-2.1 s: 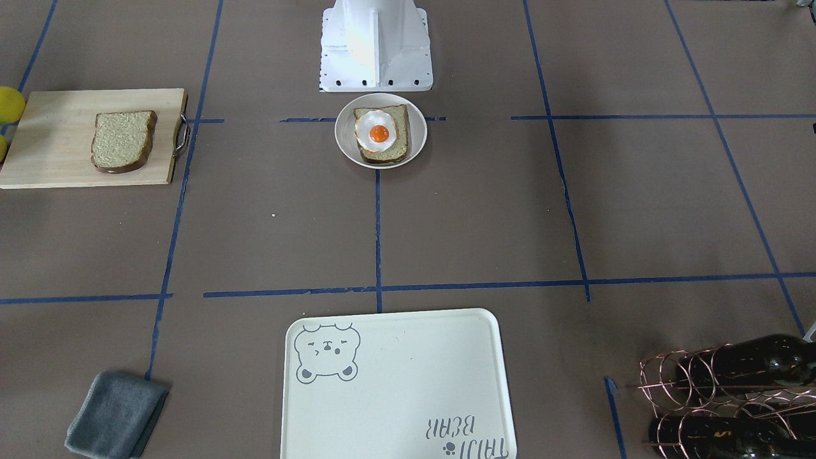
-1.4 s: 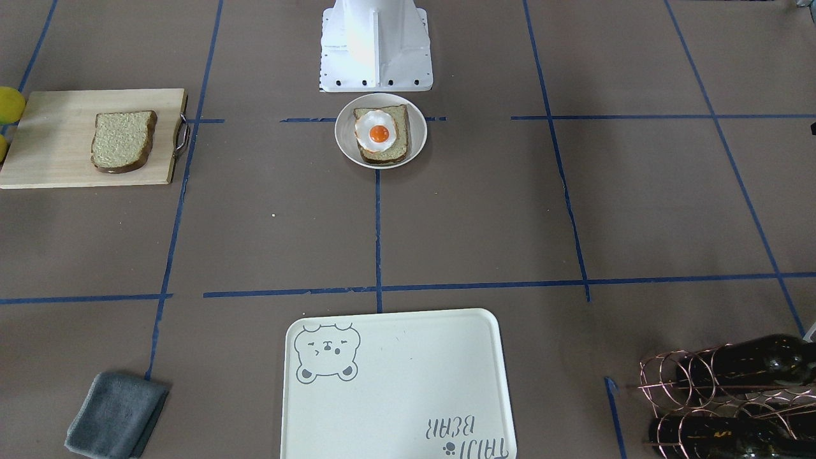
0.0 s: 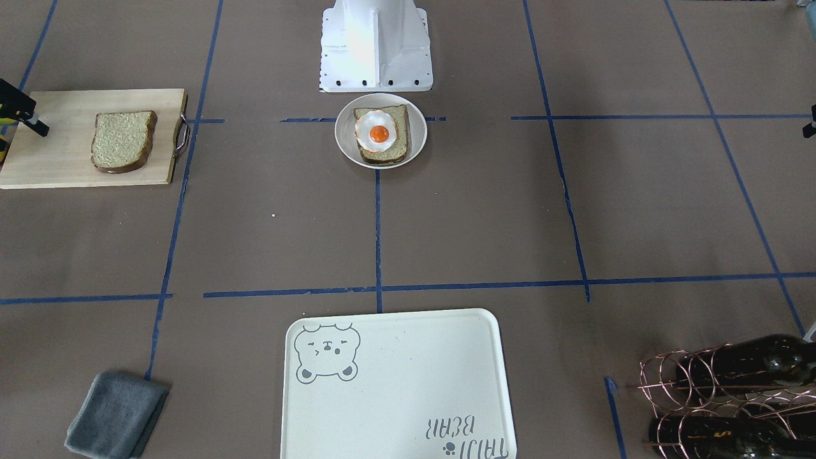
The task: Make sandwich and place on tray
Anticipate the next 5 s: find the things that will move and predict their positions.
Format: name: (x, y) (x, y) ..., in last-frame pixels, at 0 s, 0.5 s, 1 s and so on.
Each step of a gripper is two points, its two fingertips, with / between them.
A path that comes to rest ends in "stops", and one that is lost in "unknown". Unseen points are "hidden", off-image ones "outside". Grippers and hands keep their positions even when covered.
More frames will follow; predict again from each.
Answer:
plain bread slice: (124, 140) (124, 140) (124, 140) (124, 140) (124, 140) (125, 139) (127, 138) (130, 135) (141, 134) (177, 145) (248, 139)
robot's right gripper: (47, 133)/(6, 147) (114, 141)/(79, 150) (114, 129)/(86, 137) (111, 125)/(87, 132) (113, 125)/(92, 131) (113, 125)/(97, 130) (108, 125)/(103, 127) (112, 118)/(110, 119) (113, 111)/(112, 111) (150, 122)/(149, 123) (216, 128)/(215, 129)

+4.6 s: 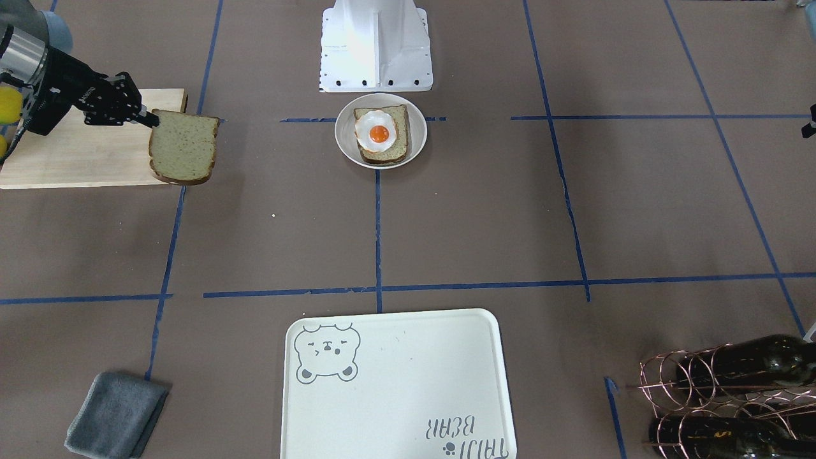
plain bread slice: (184, 147) (262, 137) (341, 127) (376, 126) (386, 128) stops
robot's left gripper: outside/(805, 135) outside/(805, 135) outside/(806, 136) outside/(805, 136) outside/(804, 136) outside/(804, 137) outside/(803, 137) outside/(810, 150) outside/(804, 175) (685, 193)/(640, 166) (522, 147)/(482, 132)
robot's right gripper: (161, 125)/(161, 126) (231, 127)/(230, 128) (323, 112)/(322, 113) (359, 106)/(358, 107) (364, 115)/(363, 116) (365, 114)/(347, 129) (331, 131)/(294, 148) (228, 177)/(183, 192) (42, 189)/outside outside outside

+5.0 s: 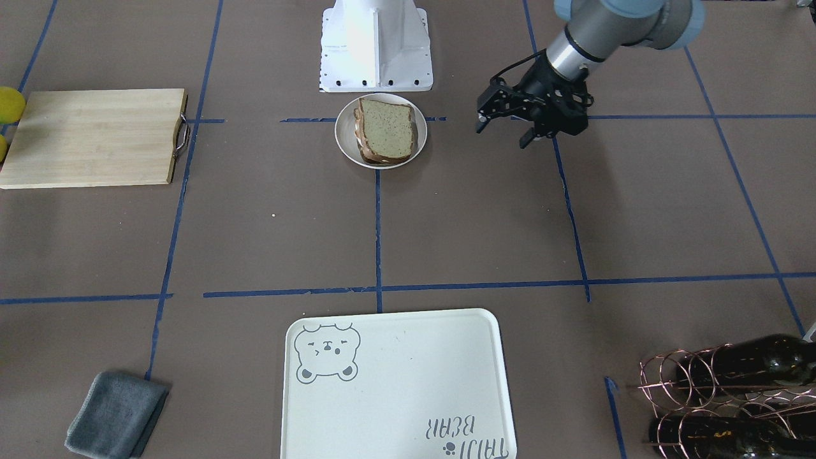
plain bread slice: (388, 129) (388, 129) (388, 129) (388, 129) (388, 129) (388, 129) (379, 125) (384, 187) (391, 257) (399, 327) (405, 365)
round white plate: (380, 130) (380, 130) (380, 130) (380, 130) (380, 130) (380, 130) (373, 127) (379, 186) (386, 253) (393, 321) (395, 360)
bread slice with egg topping: (383, 134) (383, 134) (383, 134) (383, 134) (383, 134) (383, 134) (375, 130) (380, 190) (388, 258) (395, 326) (398, 361)
fried egg: (376, 130) (376, 130) (376, 130) (376, 130) (376, 130) (376, 130) (369, 127) (374, 187) (381, 255) (388, 324) (392, 362)
robot's left gripper: (521, 146)/(480, 131) (466, 141)/(429, 133) (444, 143)/(422, 139) (434, 140)/(417, 136) (429, 138)/(417, 136) (426, 137)/(417, 135) (418, 131)/(416, 131) (428, 148)/(426, 147) (457, 214)/(455, 214) (455, 310)/(453, 309) (455, 372)/(453, 372)

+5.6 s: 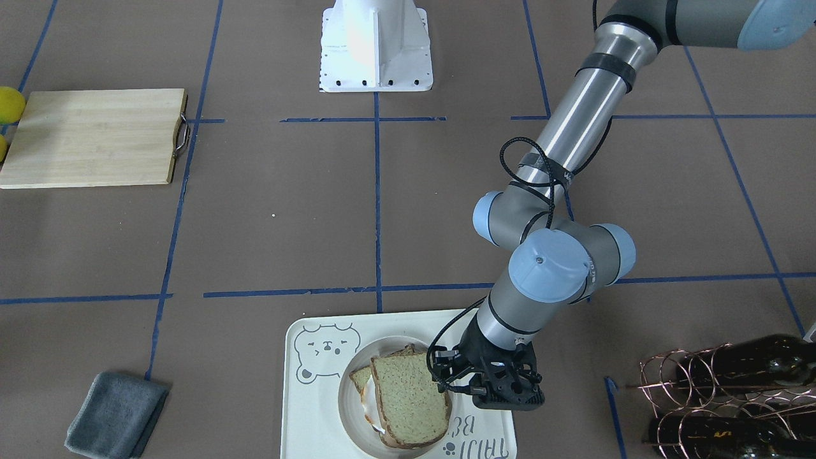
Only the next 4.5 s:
robot's left gripper: (466, 388)/(444, 387) (482, 371)/(430, 363) (533, 275)/(484, 260) (657, 201)/(604, 184) (801, 162)/(746, 148) outside/(792, 116) outside/(798, 110) outside/(800, 113) outside/(809, 112) outside/(810, 108)

